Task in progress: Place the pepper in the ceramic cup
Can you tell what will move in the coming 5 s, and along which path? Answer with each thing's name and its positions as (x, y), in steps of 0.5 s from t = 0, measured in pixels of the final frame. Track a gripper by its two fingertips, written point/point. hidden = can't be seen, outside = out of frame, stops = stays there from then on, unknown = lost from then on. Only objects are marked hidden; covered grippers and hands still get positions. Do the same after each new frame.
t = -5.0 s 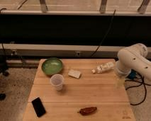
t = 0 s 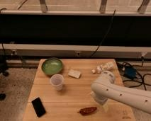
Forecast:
robot's right gripper: (105, 113)/(90, 97) (104, 114)/(89, 99) (103, 114)/(88, 100) (103, 115)/(87, 101) (103, 115)/(87, 102) (102, 116)/(86, 103) (102, 116)/(86, 103) (101, 116)/(85, 103) (101, 116)/(85, 104) (100, 117)/(85, 104) (100, 119)/(85, 106)

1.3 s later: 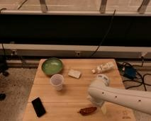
dark red pepper: (88, 111) (88, 111) (88, 111) (88, 111) (88, 111) (88, 111) (88, 111) (88, 111) (87, 109) (85, 107) (83, 104)
robot's right gripper: (103, 115)/(88, 101) (103, 115)/(87, 102) (102, 115)/(86, 103) (102, 116)/(86, 103) (101, 116)/(85, 103) (101, 116)/(85, 104) (101, 117)/(85, 104) (100, 118)/(85, 105) (98, 119)/(86, 109) (93, 117)/(91, 115) (92, 114)/(91, 114)

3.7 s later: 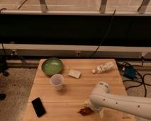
dark red pepper: (88, 111) (86, 108) (84, 106) (82, 103) (80, 100) (78, 98) (76, 95) (74, 92) (72, 90) (70, 87) (68, 84)
robot's right gripper: (100, 119)/(85, 106) (96, 119)/(88, 112) (92, 116)/(91, 116) (91, 111)/(90, 110) (90, 108)/(89, 107) (87, 103)/(86, 102) (82, 99)/(81, 98) (80, 95)/(79, 94) (77, 90)/(76, 90) (75, 86)/(73, 85) (72, 82)/(71, 81)

